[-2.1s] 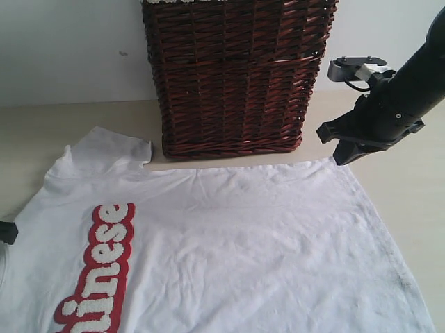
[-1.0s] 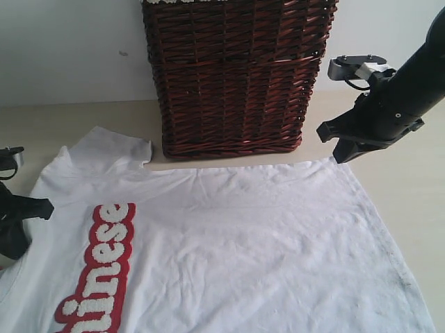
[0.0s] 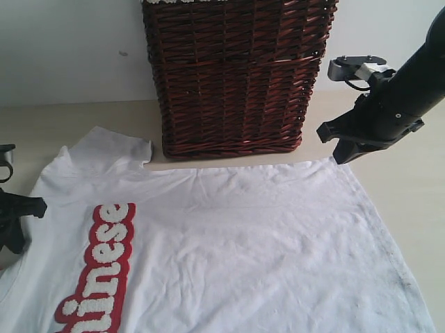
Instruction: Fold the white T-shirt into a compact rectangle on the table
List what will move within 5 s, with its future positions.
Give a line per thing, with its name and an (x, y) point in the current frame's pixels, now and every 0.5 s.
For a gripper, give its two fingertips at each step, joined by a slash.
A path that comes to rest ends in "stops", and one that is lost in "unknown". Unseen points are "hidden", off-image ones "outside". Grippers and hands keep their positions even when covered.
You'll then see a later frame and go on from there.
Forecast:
robot's left gripper: (1, 251)/(25, 249) (32, 251)/(54, 248) (18, 253)/(21, 253) outside outside outside outside (3, 183)/(4, 183) (2, 187)/(16, 189) (20, 210)/(27, 248) outside
robot's right gripper: (336, 160)/(336, 160) (337, 160)/(337, 160) (337, 160)/(337, 160) (337, 160)/(337, 160) (337, 160)/(337, 160) (337, 161)/(337, 161) (341, 189)/(341, 189) (372, 222)/(372, 221) (370, 205)/(370, 205) (360, 145)/(361, 145) (341, 138)/(342, 138)

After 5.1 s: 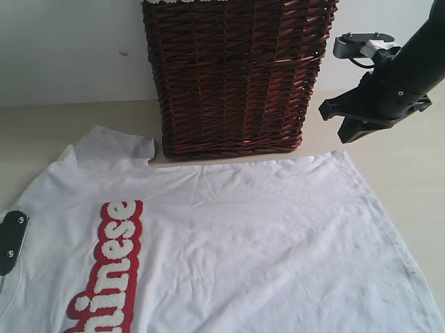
robot's left gripper: outside outside (6, 243)/outside outside outside stops
robot's right gripper: (341, 138)/(341, 138) (341, 138)/(342, 138) (347, 149)/(347, 149) (345, 171)/(361, 157) (406, 265)/(394, 225) (404, 268)/(388, 227) (405, 276)/(389, 234) (400, 265)/(385, 224) (398, 273)/(386, 237) (394, 272)/(384, 236) (391, 280)/(378, 221)

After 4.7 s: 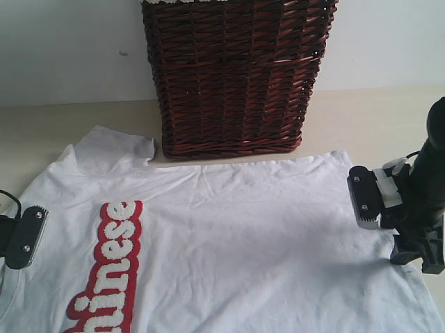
robot's right gripper: (393, 273)/(384, 236) (391, 280)/(378, 220) (391, 282)/(378, 222) (396, 284)/(381, 224) (402, 285)/(386, 221) (410, 305)/(384, 242) (409, 299)/(387, 236) (406, 299)/(386, 236) (406, 299)/(386, 237) (404, 299)/(385, 237) (402, 297)/(384, 235)

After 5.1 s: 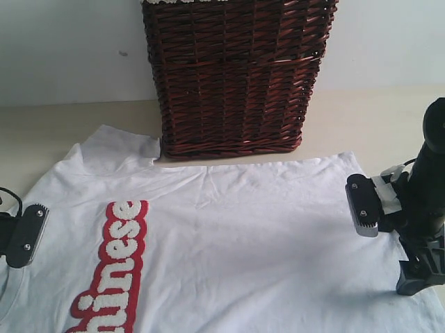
white T-shirt with red lettering: (213, 247) (215, 247) (216, 246) (212, 224) (203, 173) (218, 213) (203, 223) (201, 225) (202, 228) stops
robot's left gripper: (3, 255)/outside (5, 274)/(3, 279) (6, 273)/(5, 278) outside outside outside outside outside (16, 156)/(16, 156) (83, 281)/(95, 288) (55, 280)/(78, 288)
robot's right gripper: (402, 296)/(384, 234) (394, 275)/(387, 252) (393, 264)/(393, 261) (403, 200)/(404, 197) outside outside outside (390, 119)/(406, 102) (408, 136)/(408, 136) (370, 172)/(371, 172) (364, 165)/(365, 165)

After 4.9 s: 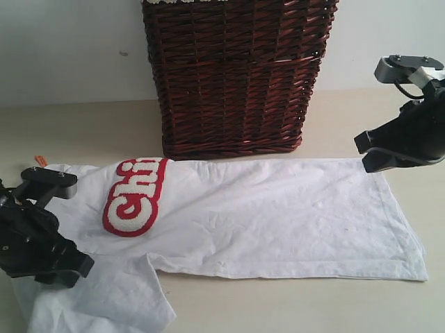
white T-shirt with red lettering: (200, 229) (200, 229) (200, 229) (200, 236) (210, 230) (212, 227) stops
robot's left gripper: (56, 274)/(79, 282) (89, 267)/(109, 282) outside outside (112, 261)/(112, 268) (127, 187)/(127, 217) (118, 162)/(132, 195) (124, 187)/(124, 188) (103, 196)/(103, 196) (59, 163)/(74, 171) outside/(9, 207)
robot's right gripper: (365, 167)/(366, 167) (360, 166)/(360, 166) (357, 164)/(357, 164) (357, 162)/(357, 162) (356, 161)/(356, 161) (356, 160)/(357, 160) (356, 160)/(357, 160) (356, 161)/(356, 161) (355, 163)/(355, 163) (355, 163)/(355, 163) (365, 64)/(365, 64)

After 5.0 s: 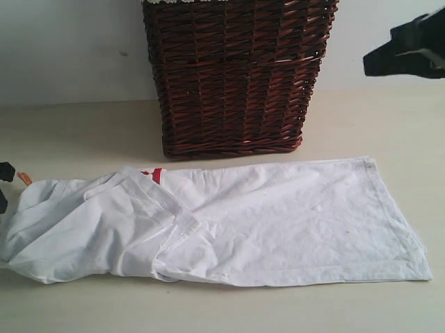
white T-shirt with red lettering: (212, 225) (212, 225) (212, 225) (212, 227) (210, 227) (203, 222) (214, 228) (230, 237) stops
robot's left gripper: outside/(9, 207) (8, 226)/(40, 216) outside/(33, 203) (25, 222)/(45, 217) outside (137, 120)/(144, 119) (282, 192)/(319, 218) (247, 256)/(247, 257) (282, 228)/(295, 239) (334, 276)/(342, 287) (328, 226)/(332, 231)
robot's right gripper: (365, 64)/(365, 64) outside outside outside outside outside outside outside outside outside outside

